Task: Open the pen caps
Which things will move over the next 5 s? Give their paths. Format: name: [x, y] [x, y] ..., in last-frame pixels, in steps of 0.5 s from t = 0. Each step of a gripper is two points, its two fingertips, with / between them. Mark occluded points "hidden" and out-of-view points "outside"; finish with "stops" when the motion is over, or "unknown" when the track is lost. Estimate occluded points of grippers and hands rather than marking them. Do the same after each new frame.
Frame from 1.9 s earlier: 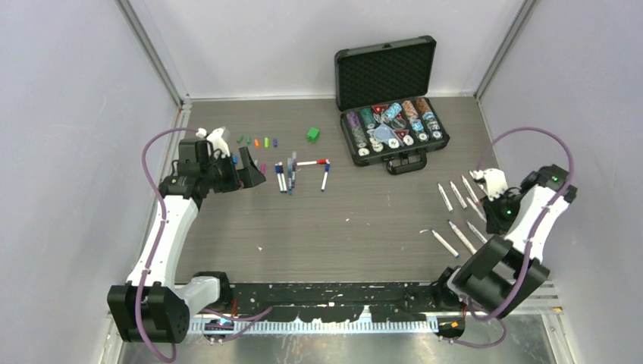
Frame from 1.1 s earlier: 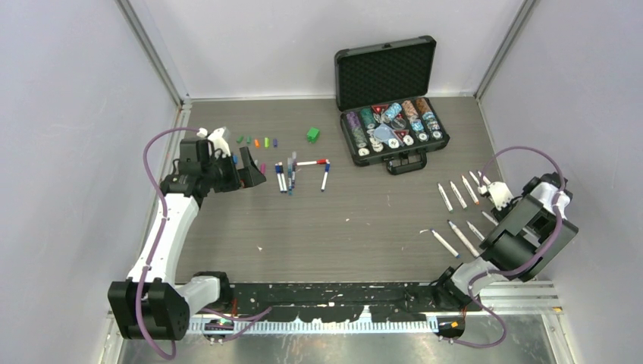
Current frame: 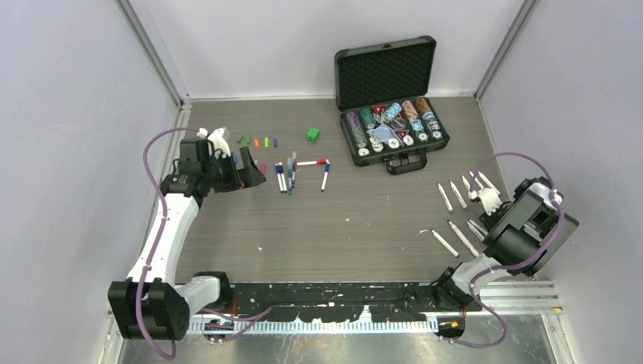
robot's left gripper: [240, 183]/[265, 178] [240, 181]/[264, 177] [251, 188]/[269, 177] [266, 197]/[287, 190] [269, 202]/[293, 196] [271, 199]/[295, 195] [275, 203]/[299, 198] [274, 189]/[297, 191] [272, 176]/[282, 175] [276, 178]/[282, 177] [277, 177]/[282, 177]
robot's right gripper: [496, 246]/[501, 242] [504, 231]/[510, 226] [445, 207]/[453, 201] [422, 195]/[427, 191] [420, 198]/[425, 194] stops

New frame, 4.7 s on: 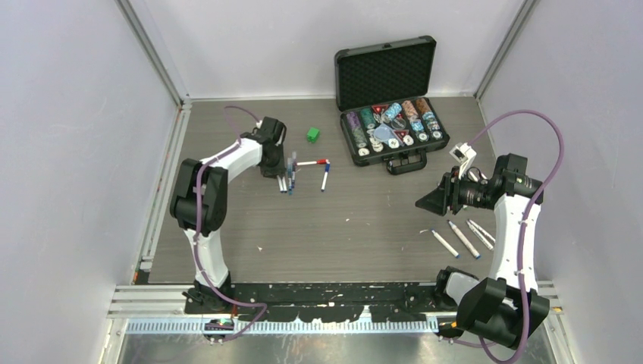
white marker with blue cap (barrel): [325, 177] [325, 177] [325, 177] [325, 177] [325, 177] [325, 177] [325, 177] [325, 177] [325, 177] [324, 185] [352, 189]
white marker with blue cap: [279, 178] [280, 177] [281, 177] [284, 177] [294, 180] [304, 183] stops
white marker with blue cap: [283, 177] [284, 177] [285, 177] [288, 178] [298, 181] [308, 184] stops
robot's left gripper: [276, 177]/[281, 176] [277, 178]/[282, 178] [281, 178]/[281, 178] [281, 174]/[282, 173] [291, 178]/[292, 178] [303, 180]/[308, 180] [309, 175]/[318, 175] [321, 175]/[330, 176] [323, 179]/[328, 180] [324, 186]/[325, 186] [356, 195]/[357, 195]
robot's right gripper: [417, 202]/[422, 198] [417, 203]/[423, 198] [417, 203]/[423, 198] [417, 203]/[423, 198] [411, 206]/[416, 201] [410, 207]/[415, 201] [410, 207]/[415, 201] [410, 207]/[416, 201] [410, 207]/[416, 201] [410, 207]/[416, 201] [398, 211]/[401, 205]

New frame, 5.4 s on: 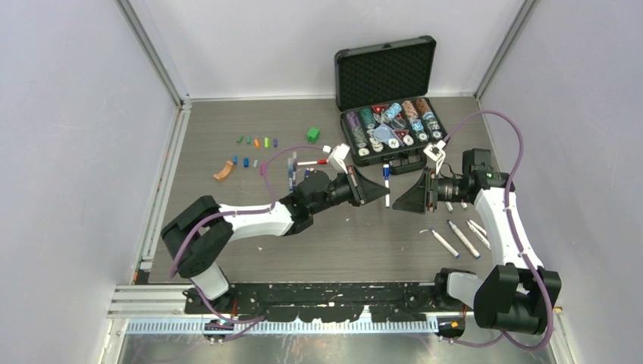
white marker with blue cap (barrel): [387, 186] [393, 183] [392, 182] [390, 188] [389, 192] [387, 194] [385, 195] [388, 201] [390, 208] stops
blue marker cap: [386, 171] [392, 169] [390, 167] [387, 174] [386, 179] [383, 181] [366, 177] [322, 168] [278, 159] [272, 167] [271, 167]
robot's left gripper: [388, 190]/[388, 190] [394, 189]/[395, 189] [394, 185]/[395, 185] [376, 173]/[385, 172] [383, 171]/[388, 170] [387, 173]/[388, 173] [369, 159]/[370, 159] [302, 114]/[303, 113] [276, 153]/[278, 153] [272, 167]/[274, 167] [272, 166]/[274, 166]
robot's right gripper: [393, 205]/[395, 201] [386, 199]/[388, 197] [388, 196]/[388, 195] [387, 203]/[387, 202] [385, 206]/[386, 205] [385, 206]/[385, 206] [378, 202]/[378, 201] [380, 217]/[381, 216] [388, 216]/[389, 215] stops

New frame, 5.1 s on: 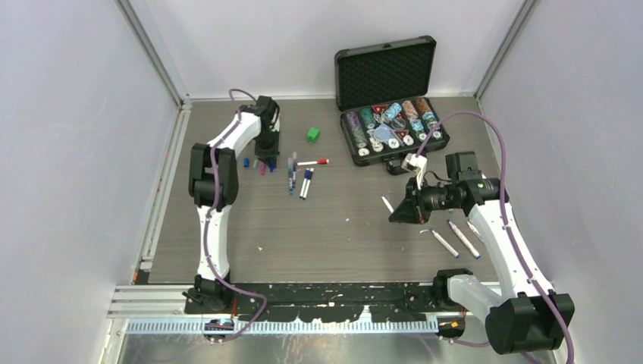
white marker with blue cap (barrel): [391, 209] [391, 210] [393, 209] [401, 205] [424, 198] [454, 197] [472, 198] hidden [494, 221] [494, 224] [493, 228]
robot's left gripper: [272, 165]/[274, 165] [271, 166]/[275, 166] [271, 163]/[276, 163] [258, 150]/[277, 149] [240, 182]/[267, 181] [233, 188]/[262, 188] stops
robot's right gripper: [390, 217]/[391, 216] [390, 218]/[391, 217] [392, 218]/[392, 217] [399, 213]/[399, 212] [425, 203]/[426, 202] [462, 206]/[464, 205] [480, 211]/[481, 210] [495, 217]/[497, 216] [501, 230]/[502, 228] [503, 231]/[504, 230] [501, 235]/[504, 232]

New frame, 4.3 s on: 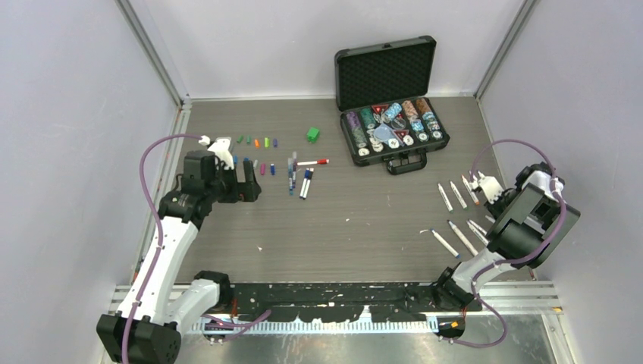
robot's left gripper: [231, 188]/[260, 188] [231, 188]/[260, 188] [231, 188]/[260, 188] [235, 188]/[263, 188] [252, 197]/[276, 191] [263, 203]/[288, 197] [276, 177]/[291, 176] [284, 170]/[293, 170] stops
robot's right gripper: [503, 231]/[504, 229] [502, 234]/[504, 231] [500, 235]/[504, 232] [502, 229]/[506, 226] [461, 201]/[468, 195] [425, 189]/[431, 186] stops

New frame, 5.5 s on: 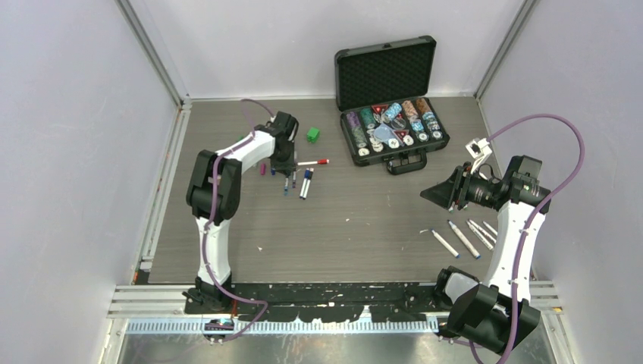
translucent blue pen: [287, 177] [282, 178] [302, 191] [326, 189] [346, 185] [353, 181] [353, 182] stops
robot's left gripper: [287, 173]/[289, 173] [282, 173]/[283, 173] [303, 187]/[304, 187] [324, 183]/[325, 183] [350, 180]/[350, 180] [351, 175]/[351, 175] [349, 179]/[350, 179] [351, 178]/[352, 178] [353, 179]/[353, 179] [341, 180]/[361, 178] [324, 169]/[339, 177]
robot's right gripper: [422, 192]/[428, 189] [421, 193]/[427, 189] [396, 206]/[398, 200] [363, 194]/[366, 189] [357, 189]/[360, 186] [352, 193]/[355, 190] [352, 197]/[355, 195] [351, 198]/[353, 196] [351, 197]/[353, 196] [352, 201]/[352, 200] [350, 202]/[350, 202]

